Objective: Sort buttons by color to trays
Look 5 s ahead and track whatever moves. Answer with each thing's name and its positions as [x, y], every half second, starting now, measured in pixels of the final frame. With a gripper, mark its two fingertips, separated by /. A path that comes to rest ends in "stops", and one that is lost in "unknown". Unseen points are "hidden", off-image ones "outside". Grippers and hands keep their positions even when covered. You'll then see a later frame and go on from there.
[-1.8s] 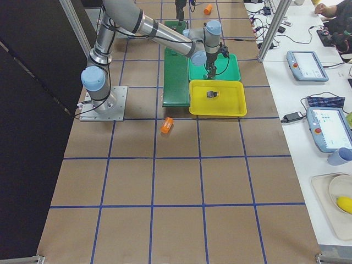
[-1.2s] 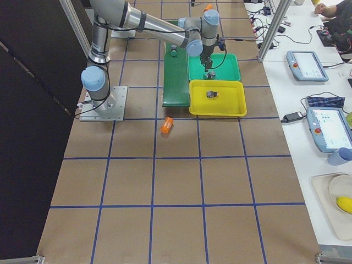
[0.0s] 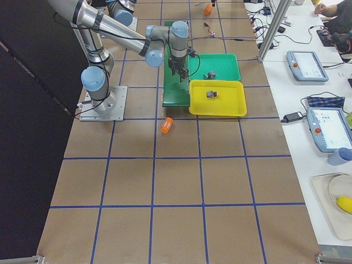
green push button: [173, 56] [173, 58] [173, 59] [173, 61] [174, 63] [174, 65] [174, 67] [174, 69] [174, 71] [174, 73] [174, 74]
orange cylinder: [208, 9] [208, 9] [208, 9] [206, 8] [203, 5] [199, 4] [184, 13] hidden hidden hidden hidden
robot's left gripper: [214, 2]/[212, 7] [211, 4]/[209, 9] [209, 6]/[207, 10] [207, 9]/[206, 13] [205, 7]/[204, 11] [197, 2]/[198, 6] [183, 11]/[185, 16] [177, 21]/[178, 27] [178, 21]/[179, 27] [186, 1]/[187, 8] outside
robot's right gripper: [174, 75]/[181, 81] [177, 77]/[187, 78] [178, 78]/[189, 77] [177, 78]/[188, 78] [177, 78]/[188, 78] [178, 78]/[189, 78] [178, 78]/[189, 78] [177, 78]/[188, 78] [176, 79]/[188, 79] [175, 79]/[186, 79] [174, 78]/[185, 79]

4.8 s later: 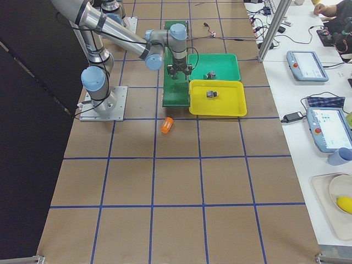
green push button: [174, 74] [174, 75] [174, 77] [175, 77] [179, 74] [185, 71] [197, 70] [206, 69] stops
robot's right gripper: [174, 79]/[186, 79] [171, 80]/[182, 80] [168, 80]/[179, 81] [170, 80]/[177, 81] [172, 79]/[177, 79] [188, 71]/[193, 71] [202, 67]/[207, 67] [203, 68]/[213, 67] [205, 75]/[216, 74] [198, 72]/[209, 72] [184, 71]/[195, 72]

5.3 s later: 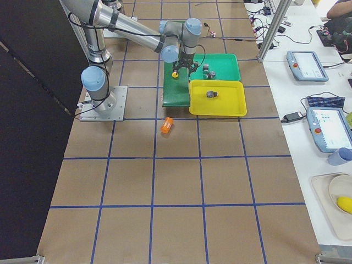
yellow push button: [175, 72] [175, 74] [175, 76] [175, 77] [175, 79] [176, 81] [194, 85] [212, 89] [218, 91] stops
robot's right gripper: [177, 74]/[188, 76] [169, 75]/[180, 77] [170, 76]/[181, 77] [170, 77]/[181, 78] [169, 78]/[179, 79] [174, 78]/[179, 78] [197, 75]/[203, 75] [214, 80]/[222, 81] [209, 76]/[223, 77] [200, 61]/[215, 63] [194, 53]/[210, 55]

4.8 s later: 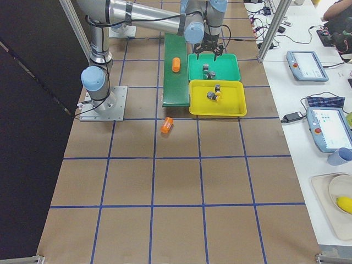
orange cylinder: [176, 65] [176, 67] [176, 69] [176, 71] [176, 73] [176, 75] [176, 78] [177, 80] [177, 82] [177, 85] [177, 87]
robot's right gripper: [197, 57]/[212, 58] [191, 49]/[207, 51] [181, 40]/[197, 44] [177, 32]/[190, 40] [180, 29]/[185, 39] [183, 28]/[182, 40] stops

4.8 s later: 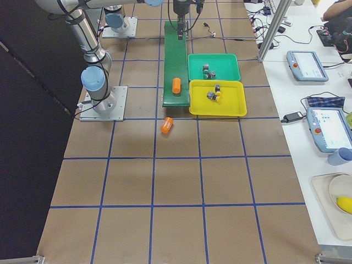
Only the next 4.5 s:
orange cylinder: [177, 86] [177, 88] [177, 90] [177, 92] [177, 95] [177, 97] [177, 99] [175, 108] [171, 113] [166, 114]

